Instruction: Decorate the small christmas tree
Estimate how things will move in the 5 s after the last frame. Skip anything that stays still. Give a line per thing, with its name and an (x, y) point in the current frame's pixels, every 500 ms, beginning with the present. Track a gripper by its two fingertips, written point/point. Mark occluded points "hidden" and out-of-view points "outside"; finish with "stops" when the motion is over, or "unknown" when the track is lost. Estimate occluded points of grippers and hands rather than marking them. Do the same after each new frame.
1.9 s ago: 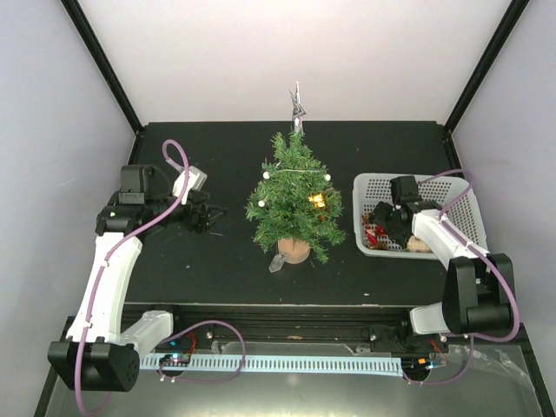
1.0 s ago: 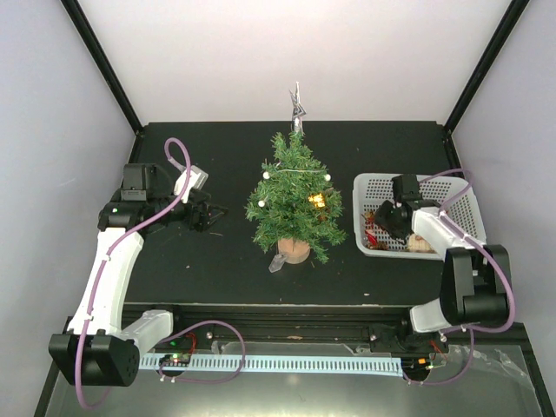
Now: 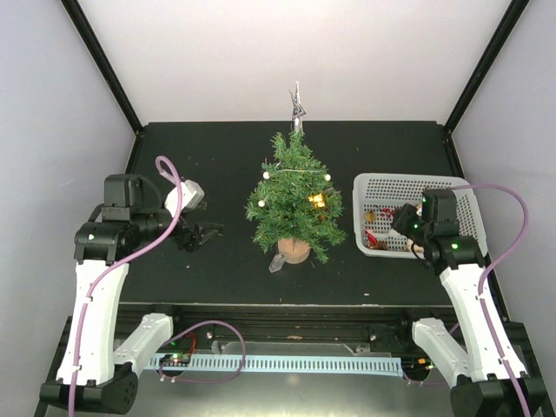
red gift box ornament: hidden (395, 212) (383, 218) (365, 230) (330, 260) (322, 267) (322, 267) (322, 267) (322, 267) hidden hidden
red berry sprig: (387, 212) (380, 213) (366, 224) (347, 243) (322, 283) (316, 288) stops
robot's left gripper: (205, 206)/(222, 228) (209, 210)/(224, 233) (219, 218)/(231, 243) (222, 228)/(231, 256) (211, 217)/(227, 242) (213, 223)/(228, 248) (212, 216)/(228, 239) (211, 216)/(229, 238) stops
robot's right gripper: (396, 212)/(407, 219) (393, 214)/(404, 221) (372, 226)/(383, 223) (361, 230)/(368, 221) (299, 218)/(308, 209) (307, 239)/(320, 231) (311, 274)/(323, 268) (322, 272)/(333, 271) (309, 269)/(317, 269) (301, 263)/(306, 263) (298, 259)/(303, 260)

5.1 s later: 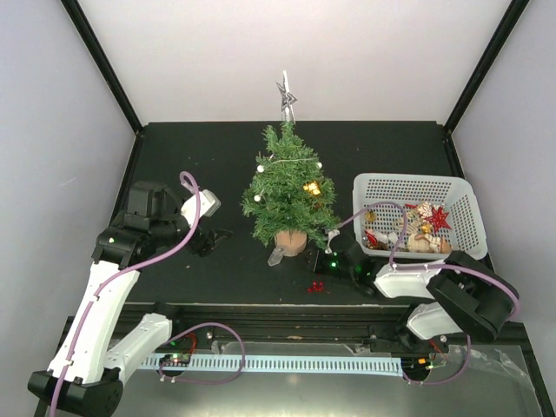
small Christmas tree: (289, 188) (286, 181) (284, 176) stops
red gift box ornament: hidden (322, 267) (322, 267) (322, 267) (322, 267) (322, 267) (322, 265) (322, 260) (320, 247) (312, 198) (297, 184)
robot's right gripper: (299, 255)/(304, 256) (301, 237)/(306, 239) (303, 217)/(308, 219) (308, 220)/(321, 223) (313, 237)/(331, 238) (315, 265)/(336, 262) (316, 269)/(332, 267) (315, 270)/(325, 268) (318, 254)/(327, 252) (309, 202)/(319, 200) (294, 190)/(305, 187)

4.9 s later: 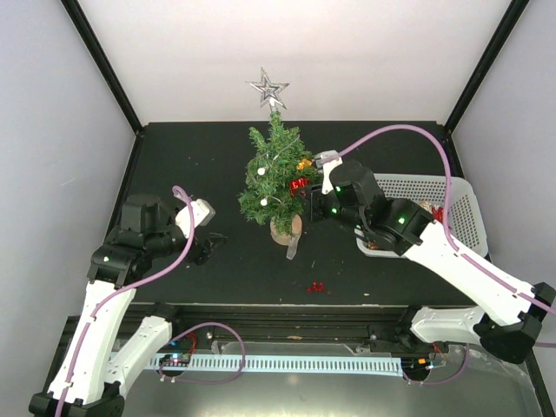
red gift box ornament: (299, 185) (289, 176) (288, 178) (290, 179) stops
robot's right gripper: (296, 192)/(306, 189) (285, 182)/(295, 179) (284, 186)/(295, 183) (286, 187)/(300, 184) (291, 187)/(304, 183) (291, 189)/(301, 187) (293, 194)/(314, 189) (308, 216)/(325, 211) (313, 279)/(330, 271) (309, 292)/(320, 285) (309, 294)/(317, 289)

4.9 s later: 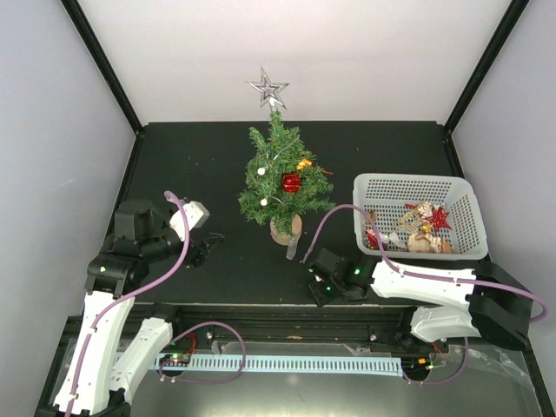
red berry sprig: hidden (316, 288) hidden (315, 286) hidden hidden (312, 281) (309, 270) (283, 260) (256, 255) (240, 248)
robot's left gripper: (202, 217)/(222, 238) (202, 217)/(222, 238) (202, 216)/(222, 238) (202, 217)/(223, 238) (202, 217)/(223, 239) (203, 217)/(223, 239) (202, 217)/(223, 239) (204, 218)/(223, 241) (214, 226)/(228, 251) (218, 229)/(229, 251) (221, 232)/(229, 250)
robot's right gripper: (309, 294)/(318, 289) (307, 291)/(316, 286) (306, 285)/(314, 280) (307, 277)/(323, 270) (304, 282)/(319, 276) (308, 285)/(318, 281) (312, 283)/(316, 281) (315, 277)/(315, 277) (294, 264)/(294, 264) (261, 265)/(261, 265) (246, 253)/(246, 253)

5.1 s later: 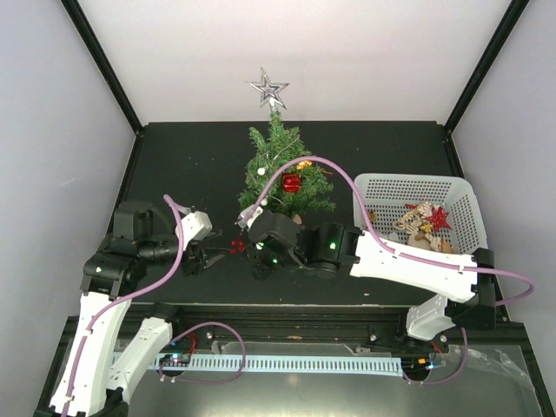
red berry sprig: (237, 246) (237, 242) (235, 245) (234, 250) (233, 247) (234, 246) (234, 244) (233, 243) (232, 241) (229, 231) (232, 195)
robot's left gripper: (221, 232)/(230, 251) (222, 230)/(232, 252) (223, 232)/(231, 250) (224, 234)/(231, 249) (227, 239)/(230, 247) (227, 239)/(230, 249) (227, 239)/(231, 250) (229, 243)/(229, 246) (228, 244)/(229, 246) (225, 239)/(226, 241) (220, 190)/(221, 192)
robot's right gripper: (245, 252)/(245, 252) (244, 251)/(244, 251) (243, 254)/(243, 254) (240, 257)/(240, 257) (238, 256)/(238, 256) (238, 255)/(238, 255) (237, 254)/(237, 254) (236, 253)/(236, 253) (234, 253)/(238, 250) (247, 240)/(266, 229) (311, 212)/(334, 207)

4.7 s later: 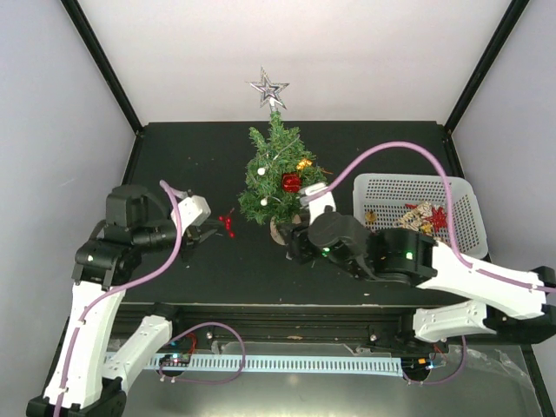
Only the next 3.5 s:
red berry sprig: (227, 223) (237, 170) (253, 151) (263, 155) stops
robot's left gripper: (221, 223)/(222, 225) (226, 161)/(228, 163) (249, 151)/(251, 154) (260, 155)/(262, 159) (259, 155)/(263, 161) (238, 144)/(252, 162) (198, 170)/(218, 195) (190, 228)/(205, 260)
robot's right gripper: (279, 225)/(301, 217) (319, 209)/(342, 205) (324, 206)/(347, 204) (324, 207)/(347, 205) (324, 206)/(346, 204) (319, 208)/(349, 205) (325, 209)/(362, 202) (390, 215)/(423, 203)

